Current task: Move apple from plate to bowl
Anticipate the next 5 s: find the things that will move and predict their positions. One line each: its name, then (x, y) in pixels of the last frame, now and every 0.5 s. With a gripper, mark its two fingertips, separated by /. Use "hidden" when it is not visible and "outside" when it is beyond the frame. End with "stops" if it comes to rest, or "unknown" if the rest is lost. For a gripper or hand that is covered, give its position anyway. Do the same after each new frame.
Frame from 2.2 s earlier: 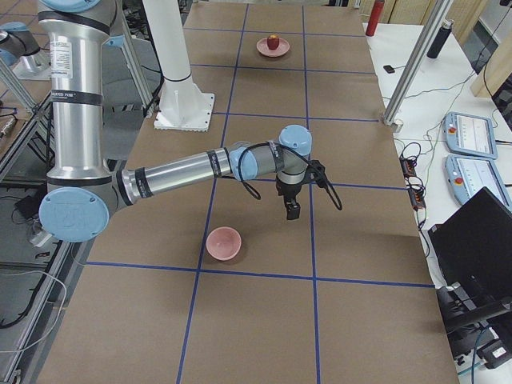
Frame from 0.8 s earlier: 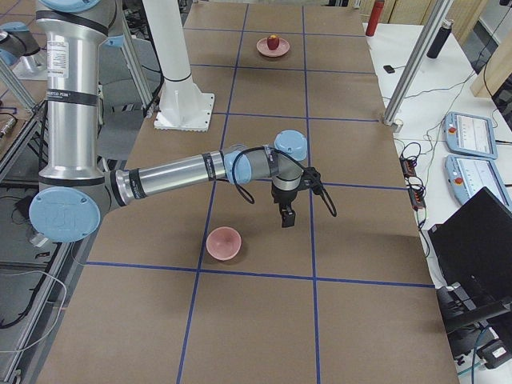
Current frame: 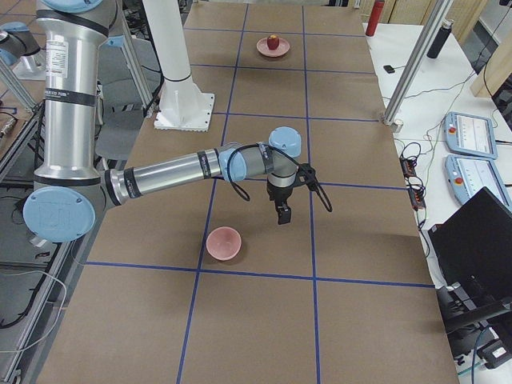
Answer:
pink bowl: (224, 243) (224, 243) (224, 243) (224, 243) (224, 243) (226, 239) (236, 223) (249, 199) (272, 157) (294, 115) (299, 104)
robot's right gripper: (273, 201)/(281, 222) (255, 214)/(262, 237) (235, 238)/(240, 262) (228, 241)/(233, 264) (224, 244)/(229, 266) (223, 252)/(226, 265) (228, 249)/(228, 250) (256, 210)/(256, 211) (286, 151)/(286, 152) (297, 121)/(297, 122) (298, 112)/(298, 113)

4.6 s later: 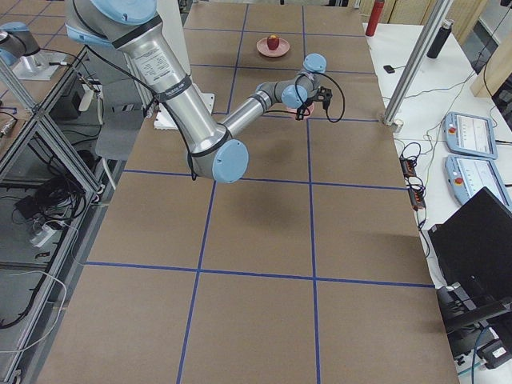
robot's left gripper: outside/(283, 4) outside/(282, 5) outside/(282, 5) (284, 1)/(282, 6) (282, 7)/(280, 13) (277, 24)/(274, 32) (276, 31)/(272, 39) (275, 33)/(272, 40) (274, 35)/(271, 42) stops
robot's right gripper: (298, 118)/(298, 119) (297, 113)/(297, 114) (296, 116)/(296, 116) (300, 119)/(300, 119) (303, 115)/(302, 120) (304, 111)/(302, 126) (303, 114)/(300, 130) (301, 121)/(298, 137) (301, 123)/(298, 140) stops

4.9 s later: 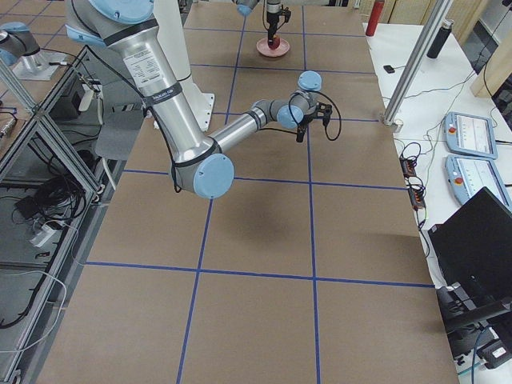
red apple: (273, 42) (282, 48) (291, 54) (297, 72) (303, 90) (307, 105) (304, 108) stops
robot's left gripper: (274, 39)/(271, 44) (281, 30)/(280, 35) (290, 51)/(291, 57) (301, 81)/(303, 90) (306, 97)/(308, 106) (304, 100)/(306, 110) (301, 102)/(302, 112) (300, 102)/(301, 113) (301, 99)/(302, 111) (289, 70)/(288, 81) (283, 29)/(279, 38)
robot's right gripper: (302, 125)/(299, 141) (301, 134)/(298, 152) (295, 176)/(295, 197) (288, 192)/(290, 215) stops

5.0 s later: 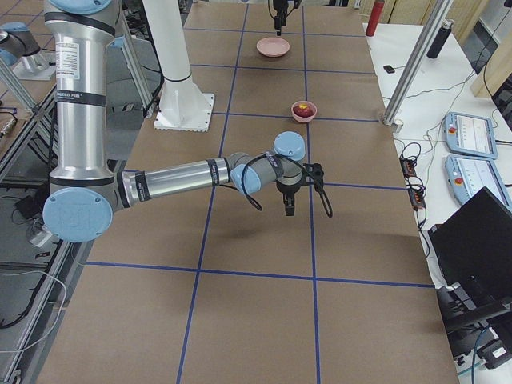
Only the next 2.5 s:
robot's left gripper: (284, 27)/(280, 36) (292, 14)/(287, 19) (291, 13)/(287, 18) (293, 11)/(289, 17) outside/(284, 6) (288, 3)/(284, 10)

